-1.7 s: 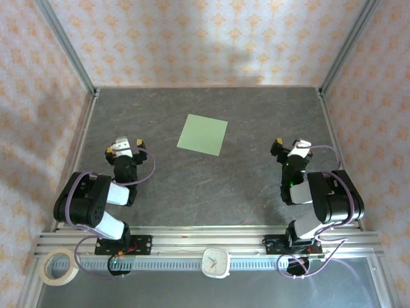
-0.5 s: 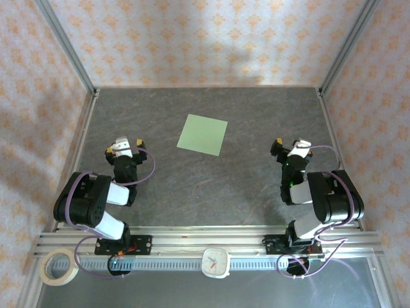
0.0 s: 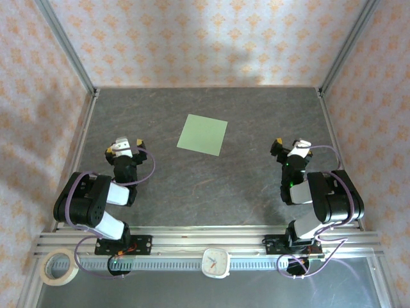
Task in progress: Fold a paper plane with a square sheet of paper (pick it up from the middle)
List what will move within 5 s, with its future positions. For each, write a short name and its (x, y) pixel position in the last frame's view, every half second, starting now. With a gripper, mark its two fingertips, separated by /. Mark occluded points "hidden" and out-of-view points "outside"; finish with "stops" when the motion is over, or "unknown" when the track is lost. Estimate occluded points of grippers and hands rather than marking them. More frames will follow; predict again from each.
green square paper sheet: (202, 135) (202, 135) (202, 135) (202, 135) (202, 135) (202, 135) (202, 135) (202, 135) (203, 137) (205, 140) (206, 152)
robot's left gripper: (114, 147)/(137, 141) (114, 147)/(137, 141) (114, 147)/(137, 141) (114, 147)/(137, 141) (114, 147)/(137, 141) (102, 143)/(125, 133) (128, 143)/(145, 136) (152, 154)/(167, 148) (151, 156)/(167, 150) (150, 155)/(167, 149) (156, 159)/(172, 153)
robot's right gripper: (281, 140)/(302, 147) (281, 140)/(302, 147) (281, 140)/(302, 147) (281, 140)/(302, 147) (281, 140)/(302, 147) (288, 128)/(309, 138) (248, 145)/(258, 153) (221, 151)/(230, 158) (205, 133)/(214, 140) (205, 138)/(214, 143) (210, 161)/(220, 165)

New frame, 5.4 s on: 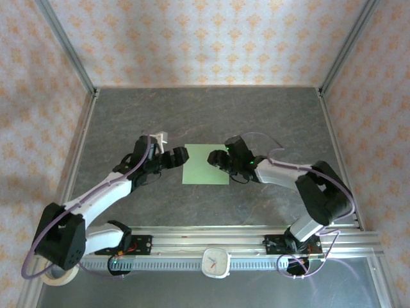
robot's left gripper: (172, 157)/(187, 153) (197, 154)/(215, 153) (197, 162)/(218, 162) (197, 165)/(218, 166) (199, 166)/(219, 167) stops
robot's right gripper: (210, 159)/(220, 164) (242, 148)/(252, 156) (243, 148)/(257, 157) (248, 148)/(263, 157) (250, 151)/(266, 159) (252, 152)/(268, 161) stops

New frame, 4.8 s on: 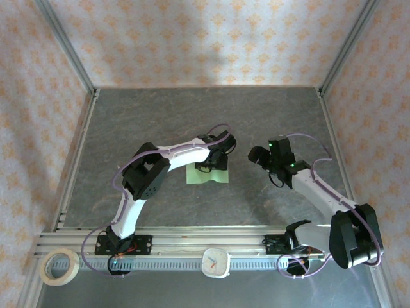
green square paper sheet: (208, 163) (205, 162) (205, 162) (205, 162) (204, 162) (206, 161) (219, 153) (224, 155) (225, 160) (218, 162) (214, 163)
robot's left gripper: (202, 165)/(220, 166) (200, 161)/(220, 162) (195, 160)/(216, 161) (197, 161)/(215, 162) (197, 161)/(214, 162) (203, 161)/(211, 161) (219, 152)/(224, 151) (226, 153)/(230, 151) (222, 159)/(225, 157) (212, 162)/(217, 161) (205, 162)/(211, 161)
robot's right gripper: (253, 155)/(269, 163) (253, 155)/(269, 163) (253, 156)/(269, 164) (252, 158)/(267, 166) (252, 158)/(267, 166) (252, 158)/(267, 166) (256, 155)/(271, 165) (259, 153)/(274, 163) (257, 151)/(271, 161) (251, 152)/(264, 160) (238, 156)/(246, 163)

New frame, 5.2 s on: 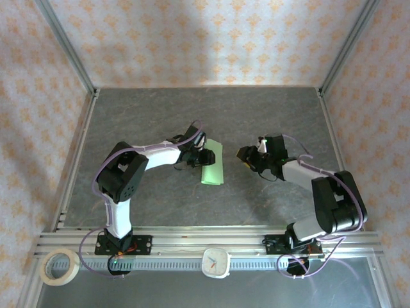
robot's left gripper: (203, 162)/(212, 161) (202, 161)/(213, 160) (193, 160)/(205, 160) (194, 160)/(207, 161) (195, 160)/(207, 161) (195, 161)/(207, 162) (195, 161)/(207, 162) (195, 161)/(207, 162) (198, 159)/(210, 159) (201, 164)/(211, 164) (203, 165)/(212, 164)
robot's right gripper: (237, 155)/(242, 160) (228, 158)/(232, 162) (223, 159)/(226, 161) (217, 160)/(218, 160) (213, 162)/(214, 163) (214, 163)/(214, 163) (215, 164)/(216, 164) (216, 165)/(217, 165) (220, 167)/(220, 167) stops

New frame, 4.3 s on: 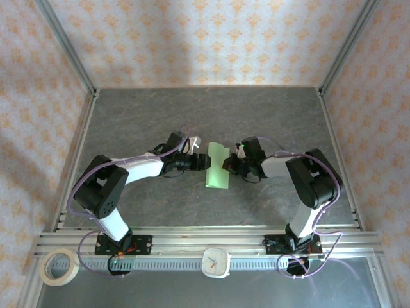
robot's right gripper: (223, 167)/(223, 167) (222, 167)/(223, 167) (222, 167)/(223, 167) (238, 150)/(240, 152) (239, 158)/(241, 160) (239, 158)/(242, 160) (239, 160)/(242, 163) stops

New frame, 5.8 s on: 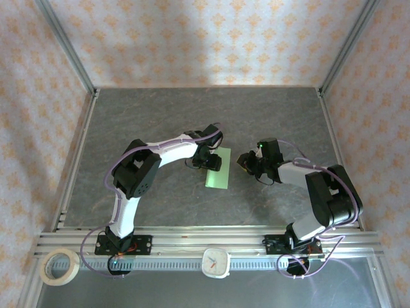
robot's left gripper: (204, 167)/(215, 169) (204, 167)/(215, 169) (204, 167)/(215, 169) (204, 167)/(215, 169) (203, 167)/(215, 169) (204, 166)/(216, 168) (201, 158)/(213, 158) (217, 156)/(217, 155) (218, 164)/(218, 164) (214, 168)/(214, 168) (213, 164)/(213, 164)
robot's right gripper: (237, 162)/(240, 165) (234, 163)/(237, 165) (235, 162)/(237, 164) (227, 162)/(227, 162) (223, 165)/(223, 165) stops

